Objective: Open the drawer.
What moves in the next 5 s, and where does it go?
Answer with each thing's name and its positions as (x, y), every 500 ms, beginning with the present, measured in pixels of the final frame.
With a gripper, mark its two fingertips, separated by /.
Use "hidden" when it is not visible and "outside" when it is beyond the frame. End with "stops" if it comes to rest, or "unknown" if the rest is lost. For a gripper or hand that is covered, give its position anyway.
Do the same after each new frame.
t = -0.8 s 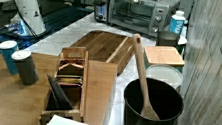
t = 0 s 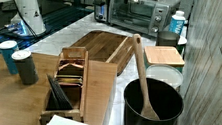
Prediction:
black robot gripper: outside outside (91, 17)/(101, 11) (83, 26)/(93, 19) (76, 35)/(85, 28) (72, 43)/(81, 36) (71, 50)/(80, 45) (69, 57)/(78, 53) (63, 59)/(76, 55) (61, 61)/(74, 57) (63, 64)/(74, 59)

